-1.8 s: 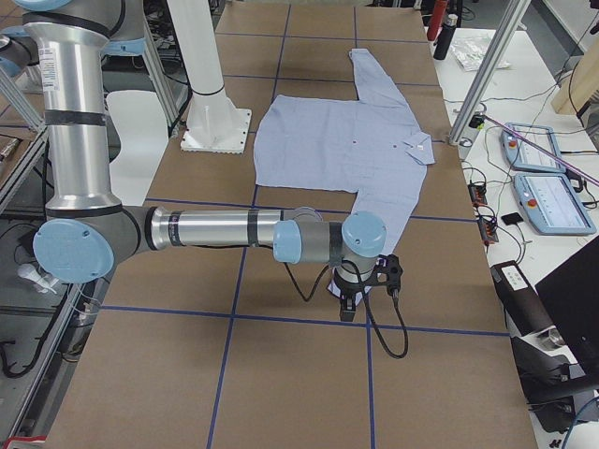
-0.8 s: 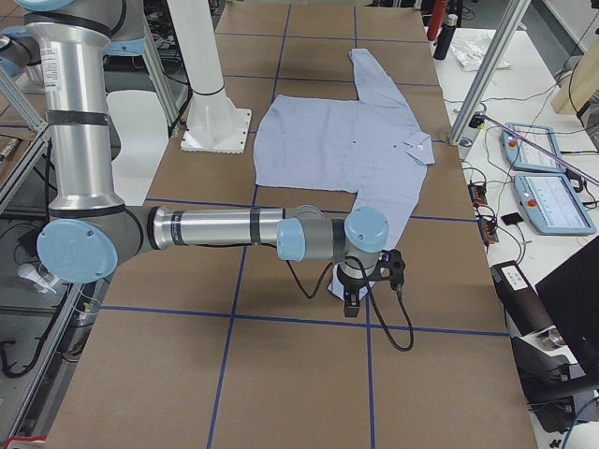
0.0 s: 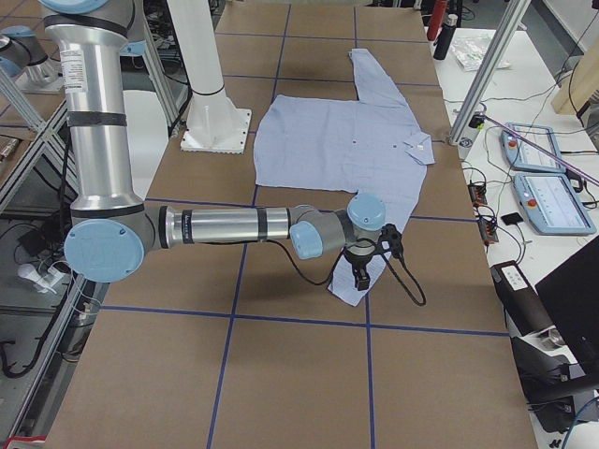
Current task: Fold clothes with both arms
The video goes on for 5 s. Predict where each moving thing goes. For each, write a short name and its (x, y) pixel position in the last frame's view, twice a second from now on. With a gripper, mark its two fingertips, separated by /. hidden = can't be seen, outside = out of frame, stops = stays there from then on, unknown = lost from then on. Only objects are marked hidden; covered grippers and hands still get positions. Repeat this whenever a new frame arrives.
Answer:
light blue striped shirt: (352, 158) (352, 158) (352, 158) (352, 158) (352, 158) (352, 158) (352, 158) (352, 156) (351, 152) (350, 147) (349, 144)
robot's right gripper: (350, 257)/(358, 285) (350, 260)/(357, 287) (348, 268)/(354, 294) (343, 275)/(349, 301) (338, 278)/(343, 304) (337, 283)/(340, 302) (340, 286)/(341, 292) (344, 276)/(345, 278) (357, 241)/(358, 243) (378, 179)/(379, 180) (386, 130)/(387, 132)

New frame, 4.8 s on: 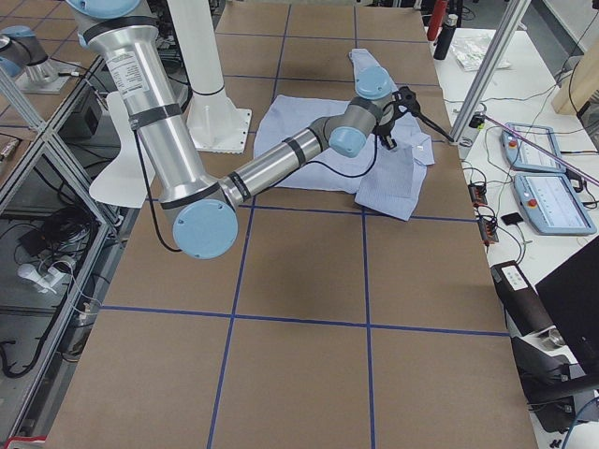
robot's left gripper: outside/(361, 1) outside/(360, 1) outside/(360, 1) outside/(360, 1) outside/(361, 1) outside/(361, 1) outside/(361, 3) (364, 17)/(360, 25) (361, 32)/(362, 40) (362, 38)/(364, 46) (360, 47)/(361, 55)
robot's right gripper: (384, 142)/(385, 144) (391, 116)/(392, 118) (391, 112)/(392, 113) (384, 116)/(385, 117) (383, 123)/(384, 124) (379, 108)/(388, 118) (383, 106)/(393, 119) (387, 103)/(394, 119) (380, 108)/(384, 125) (374, 114)/(379, 132) (375, 115)/(379, 133)

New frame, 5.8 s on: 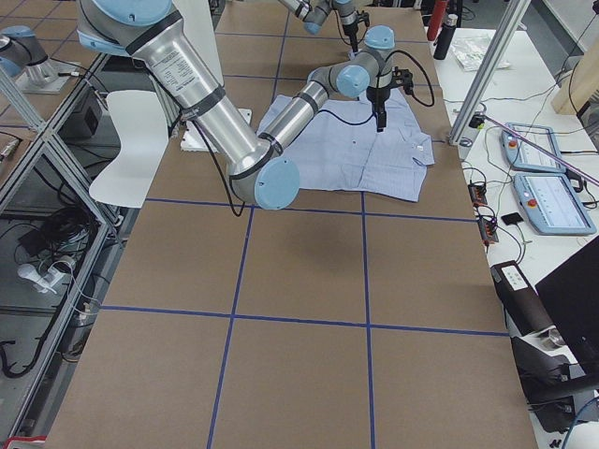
robot's left gripper: (358, 48)/(359, 56) (358, 48)/(359, 55) (358, 49)/(359, 55) (360, 51)/(360, 52) (368, 41)/(368, 41) (381, 27)/(381, 27) (392, 27)/(392, 27) (386, 41)/(386, 41) (381, 54)/(381, 54) (379, 65)/(379, 65) (372, 78)/(373, 78)
robot's right gripper: (375, 113)/(379, 131) (375, 114)/(379, 132) (375, 114)/(380, 132) (376, 115)/(380, 133) (375, 118)/(380, 136) (371, 134)/(376, 152) (368, 159)/(373, 178) (366, 175)/(373, 195) stops

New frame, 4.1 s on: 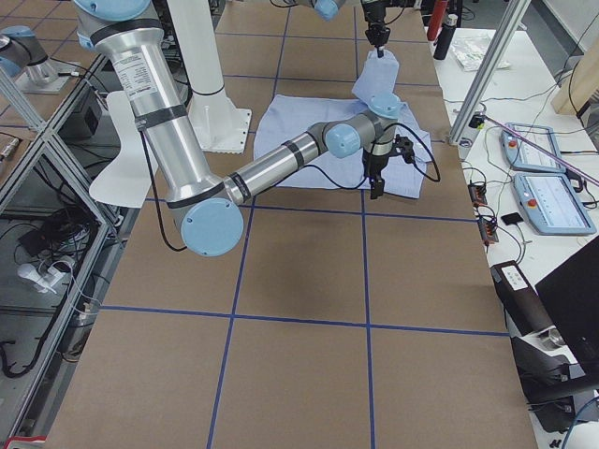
robot's left gripper: (381, 57)/(381, 57) (377, 67)/(378, 67) (372, 84)/(373, 84) (379, 91)/(379, 91) (382, 89)/(382, 88) (386, 91)/(387, 91) (383, 107)/(383, 107) (362, 128)/(362, 128) (361, 131)/(361, 131) (362, 138)/(362, 138) (360, 139)/(361, 139)
robot's right gripper: (366, 177)/(373, 198) (367, 178)/(373, 198) (367, 178)/(373, 199) (367, 181)/(373, 202) (367, 184)/(373, 205) (367, 185)/(373, 206) (367, 186)/(373, 206) (366, 187)/(372, 208) (365, 191)/(370, 212) stops

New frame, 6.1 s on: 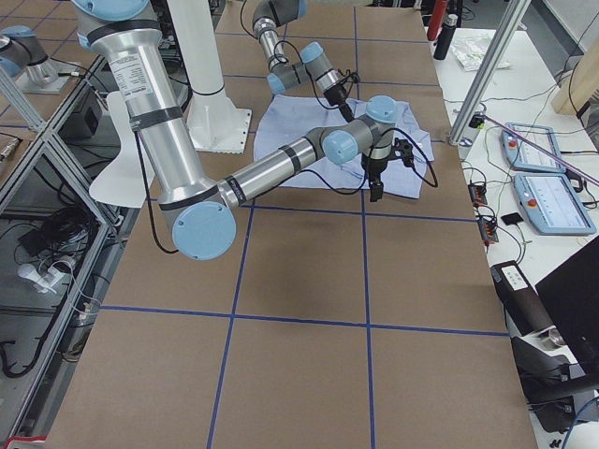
robot's left gripper: (358, 127)/(357, 131) (368, 110)/(368, 113) (374, 94)/(374, 98) (399, 82)/(401, 90) (418, 78)/(421, 88) (421, 84)/(424, 92) (409, 100)/(410, 108) (416, 95)/(417, 98) (417, 92)/(418, 97) (411, 96)/(412, 105) (409, 100)/(410, 106)
robot's right gripper: (367, 179)/(372, 200) (348, 157)/(351, 179) (331, 138)/(331, 160) (325, 134)/(324, 155) (314, 131)/(313, 152) (307, 134)/(306, 154) stops

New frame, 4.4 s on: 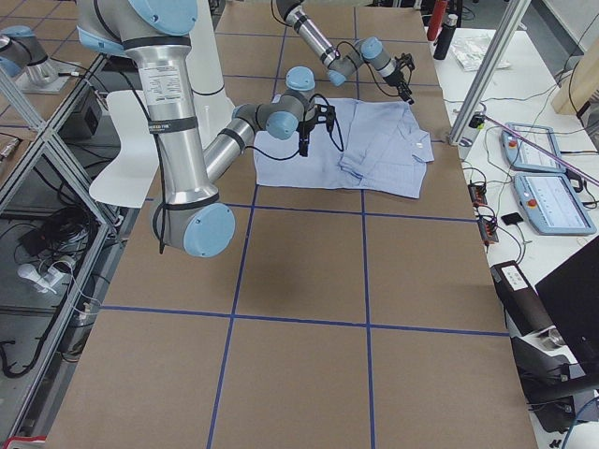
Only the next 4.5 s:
robot's left gripper: (412, 95)/(413, 103) (408, 99)/(410, 107) (412, 100)/(412, 100) (413, 96)/(413, 96) (412, 95)/(412, 95) (413, 86)/(415, 93) (390, 79)/(392, 87) (374, 72)/(377, 76) (368, 75)/(370, 79) (367, 76)/(370, 80)
robot's right gripper: (307, 136)/(305, 156) (307, 136)/(305, 156) (307, 136)/(305, 156) (307, 136)/(305, 156) (307, 136)/(305, 156) (307, 135)/(305, 155) (302, 136)/(301, 155) (285, 145)/(283, 163) (274, 160)/(271, 178) (272, 169)/(269, 185)

